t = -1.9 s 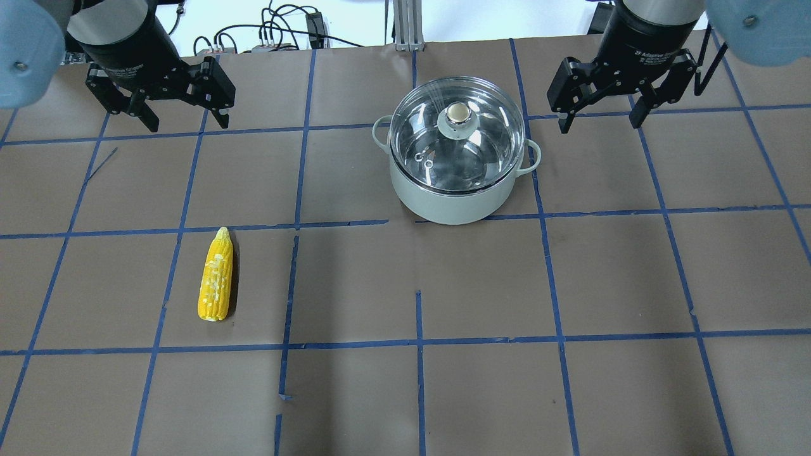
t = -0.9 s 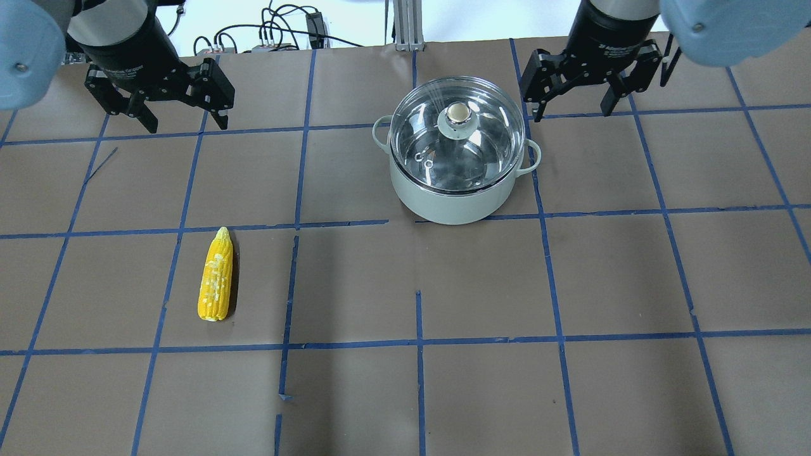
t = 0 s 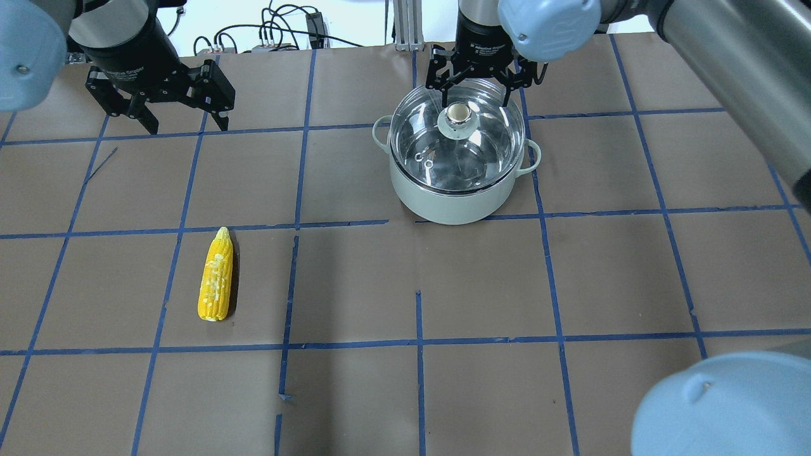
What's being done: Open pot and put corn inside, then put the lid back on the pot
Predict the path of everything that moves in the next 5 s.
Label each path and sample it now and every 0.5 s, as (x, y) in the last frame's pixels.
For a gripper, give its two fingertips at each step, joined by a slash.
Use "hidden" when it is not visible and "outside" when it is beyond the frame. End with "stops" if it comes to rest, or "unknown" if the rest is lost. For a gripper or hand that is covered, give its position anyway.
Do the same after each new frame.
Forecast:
glass pot lid: (457, 133) (457, 133) (457, 133) (457, 133) (457, 133) (458, 133) (459, 133) (472, 126) (530, 111) (571, 107) (584, 115)
robot's left gripper: (159, 128)/(223, 125) (159, 128)/(223, 125) (160, 128)/(224, 125) (160, 128)/(224, 125) (159, 128)/(223, 124) (159, 128)/(224, 124) (159, 128)/(223, 124) (155, 141)/(219, 139) (150, 199)/(205, 201) (171, 254)/(218, 256) (195, 275)/(238, 276)
robot's right gripper: (448, 104)/(502, 104) (436, 106)/(488, 108) (435, 109)/(485, 110) (435, 111)/(484, 113) (438, 114)/(481, 116) (445, 117)/(473, 118) (447, 114)/(474, 114) (459, 105)/(488, 106) (511, 87)/(545, 88) (556, 81)/(593, 82) (568, 88)/(606, 89)

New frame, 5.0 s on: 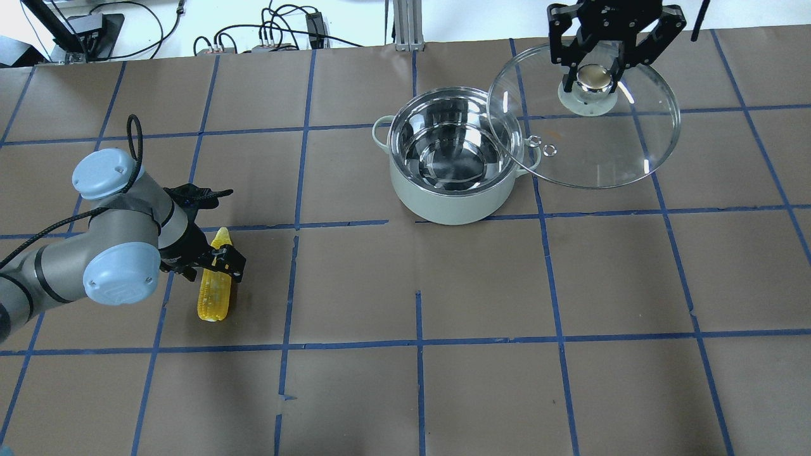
glass pot lid: (584, 115) (586, 119) (589, 122) (594, 130) (599, 138) (601, 144) (599, 145) (598, 148) (599, 151) stops
yellow corn cob: (217, 275) (216, 274) (219, 267) (258, 217) (297, 167) (366, 121) (420, 124) (442, 133) (442, 140) (442, 147) (441, 156)
robot's left gripper: (195, 275)/(238, 276) (197, 281)/(240, 282) (209, 278)/(230, 278) (212, 241)/(226, 240) (254, 173)/(268, 171) (358, 116)/(373, 113) (424, 116)/(439, 113) (435, 129)/(449, 126) (438, 136)/(450, 133) (424, 136)/(460, 130) (412, 124)/(460, 115)
robot's right gripper: (568, 88)/(606, 89) (570, 89)/(608, 90) (573, 95)/(611, 96) (588, 98)/(625, 99) (588, 112)/(626, 113) (586, 119)/(623, 120) (584, 119)/(621, 120) (584, 127)/(621, 128) (585, 136)/(622, 137) stops

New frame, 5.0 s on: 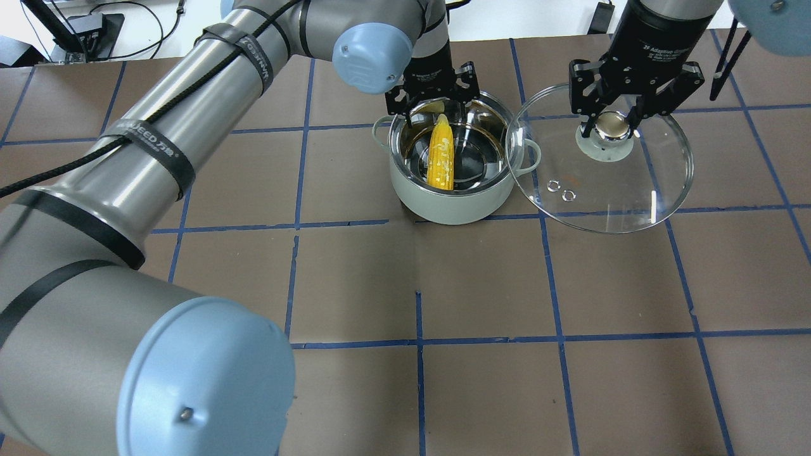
glass pot lid: (599, 157) (594, 150) (550, 139) (507, 146) (478, 144) (459, 145) (456, 144) stops
robot's left gripper: (412, 123)/(459, 115) (344, 100)/(396, 91) (224, 100)/(285, 96) (140, 138)/(210, 135) (147, 130)/(215, 125) stops
robot's right gripper: (585, 133)/(622, 134) (584, 132)/(621, 133) (538, 115)/(572, 116) (491, 127)/(522, 127) (464, 124)/(493, 122) (445, 129)/(473, 127) (443, 128)/(470, 126) (443, 127)/(470, 125) (444, 125)/(470, 123) (443, 126)/(469, 123) (437, 108)/(473, 105)

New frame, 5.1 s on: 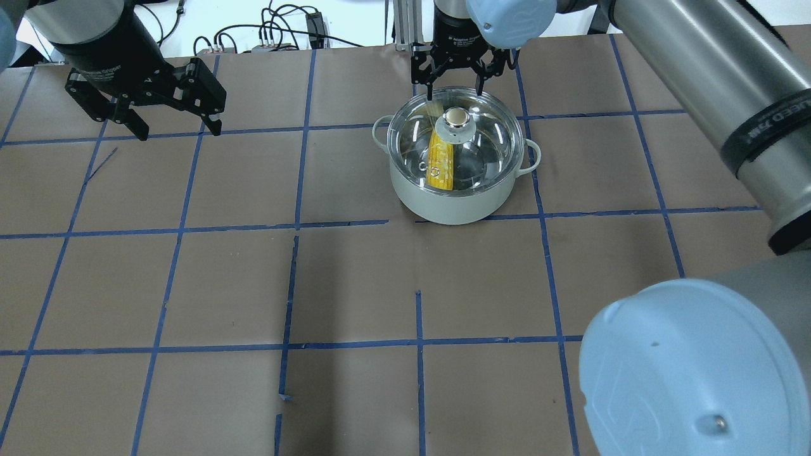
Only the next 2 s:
robot's right gripper: (433, 97)/(477, 93) (470, 77)/(527, 73) (548, 93)/(612, 92) (559, 111)/(624, 111) (558, 119)/(622, 120)

